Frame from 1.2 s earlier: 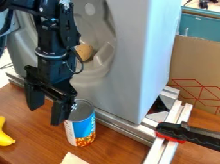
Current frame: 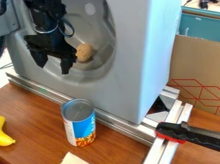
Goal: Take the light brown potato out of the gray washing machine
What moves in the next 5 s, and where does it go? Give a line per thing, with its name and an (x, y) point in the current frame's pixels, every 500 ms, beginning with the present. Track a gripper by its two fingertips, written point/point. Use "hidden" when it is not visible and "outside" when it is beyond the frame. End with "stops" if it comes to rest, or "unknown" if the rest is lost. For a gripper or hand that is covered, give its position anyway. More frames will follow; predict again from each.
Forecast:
light brown potato: (84, 52) (84, 53) (84, 53) (85, 53) (85, 48) (86, 48) (89, 48) (80, 57) (59, 82) (39, 99) (27, 101)
black robot gripper: (42, 67)/(65, 74) (53, 58)/(74, 64) (61, 54)/(81, 60) (64, 57)/(83, 60) (64, 51)/(81, 54) (68, 53)/(85, 55) (82, 59)/(91, 61) (71, 66)/(81, 67) (46, 87)/(57, 90) (24, 104)/(36, 108) (12, 107)/(22, 111)

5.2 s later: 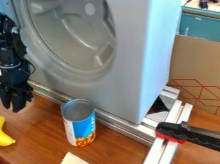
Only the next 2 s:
light brown potato: (22, 102) (23, 106) (25, 109) (18, 110) (13, 110)
black robot gripper: (7, 108)/(16, 112) (8, 113)/(20, 116) (10, 118)/(23, 121) (4, 117)/(21, 124) (0, 116)/(20, 127)

